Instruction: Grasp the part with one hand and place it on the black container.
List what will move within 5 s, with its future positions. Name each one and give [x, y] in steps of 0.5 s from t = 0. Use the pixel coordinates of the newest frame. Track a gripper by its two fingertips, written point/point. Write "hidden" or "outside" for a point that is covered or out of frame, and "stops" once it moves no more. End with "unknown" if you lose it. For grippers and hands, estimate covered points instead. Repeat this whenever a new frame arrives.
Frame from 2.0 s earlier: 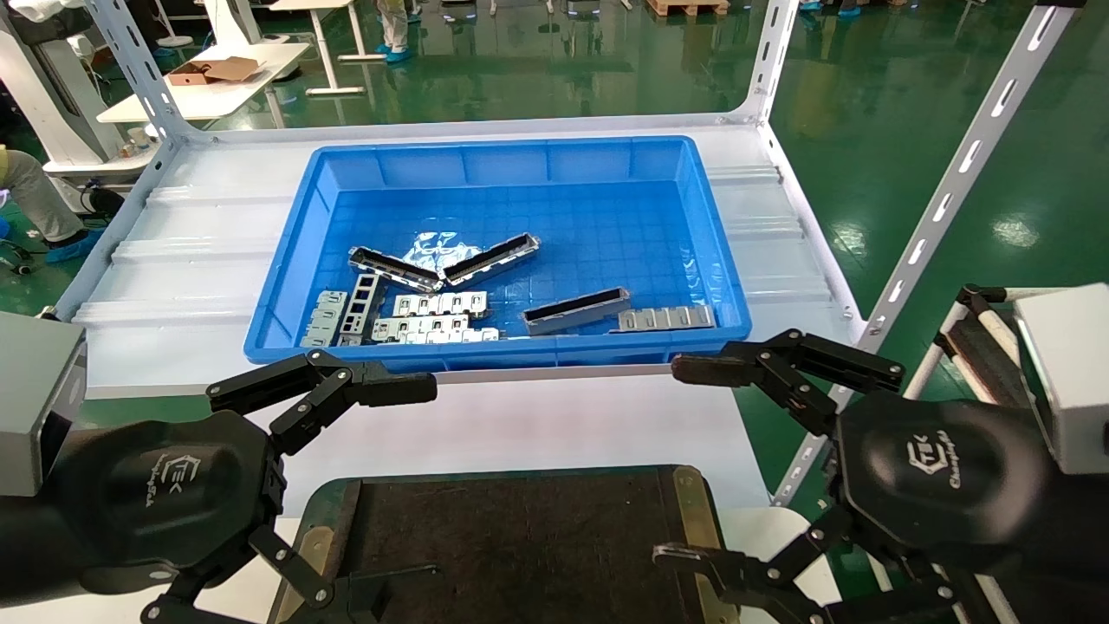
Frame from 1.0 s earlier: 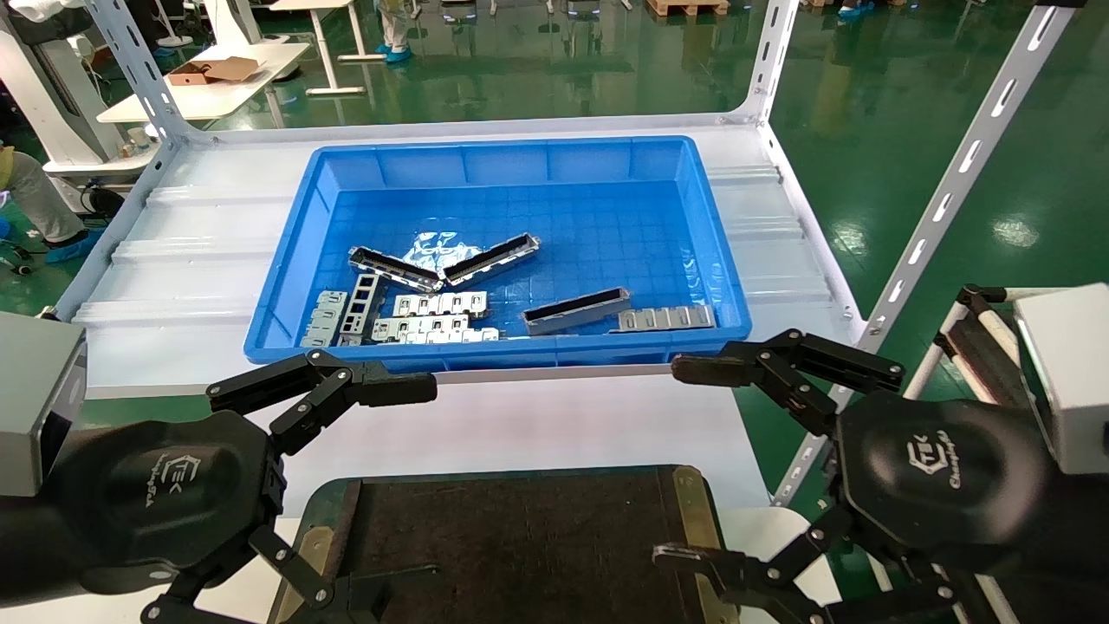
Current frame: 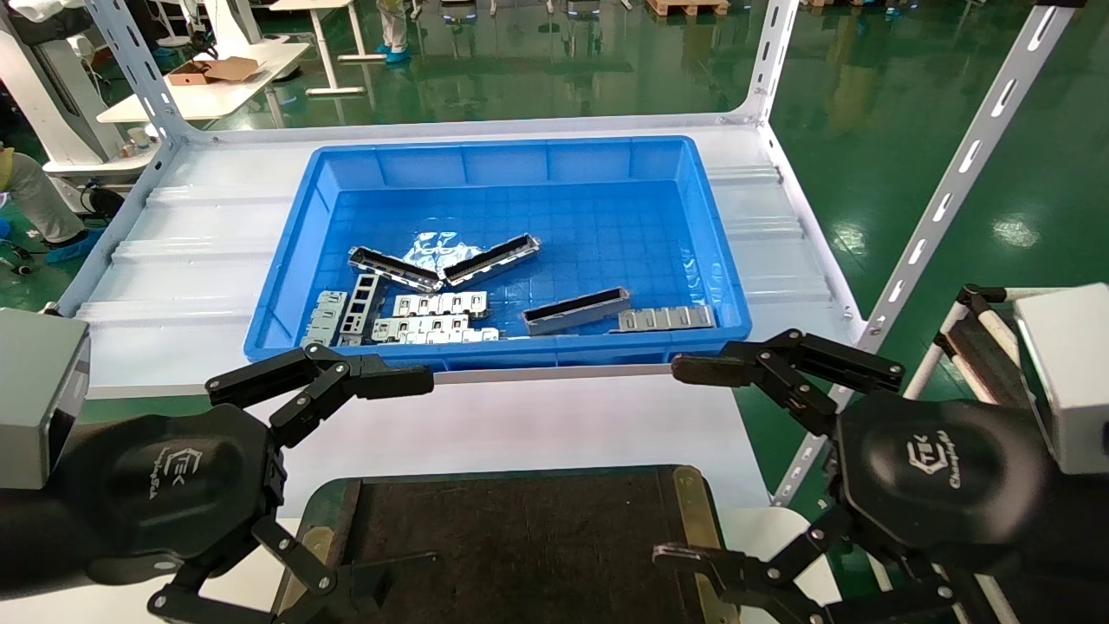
long silver metal part: [490, 260] [490, 260] [490, 260] [490, 260] [490, 260] [490, 260] [490, 260] [490, 260] [490, 257] [500, 258] [549, 291]
robot's left gripper: [420, 542]/[414, 395] [472, 456]/[451, 344] [511, 362]/[477, 285] [521, 298]/[480, 241] [522, 266]/[477, 221] [512, 264]/[465, 224] [505, 271]/[459, 233] [500, 273]/[462, 242] [490, 268]/[469, 252] [493, 238]/[481, 229] [543, 204]/[531, 192]
robot's right gripper: [670, 551]/[671, 361] [670, 551]/[671, 361] [670, 551]/[671, 361] [670, 551]/[671, 361] [670, 551]/[671, 361] [670, 551]/[671, 361] [668, 549]/[670, 361] [655, 529]/[659, 373] [638, 487]/[641, 402] [633, 454]/[634, 430] [632, 446]/[633, 437]

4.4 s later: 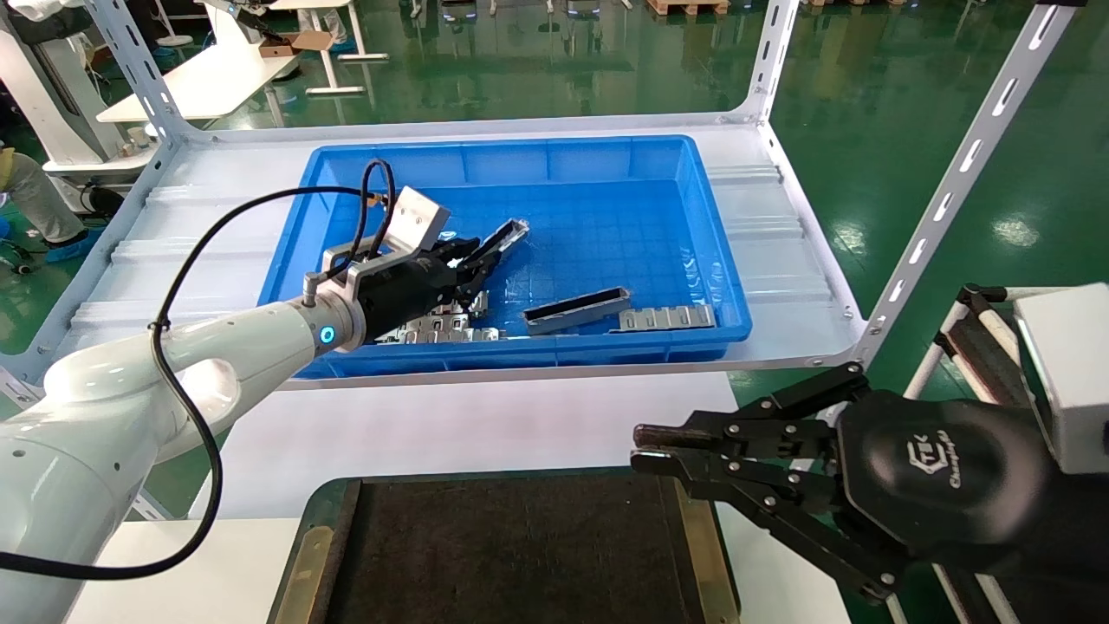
long silver metal part: [490, 251] [539, 284] [588, 317] [626, 411] [615, 503] [585, 536] [543, 516] [536, 514] [540, 519] [545, 523] [549, 525]
robot's left gripper: [489, 249]/[477, 240] [531, 202]/[520, 191] [574, 266]/[564, 251] [603, 422]/[596, 403] [618, 551]/[608, 533] [581, 547]/[568, 539] [546, 525]/[533, 523] [537, 521]/[524, 521] [537, 525]/[524, 527] [546, 535]/[533, 537] [550, 540]/[536, 543]

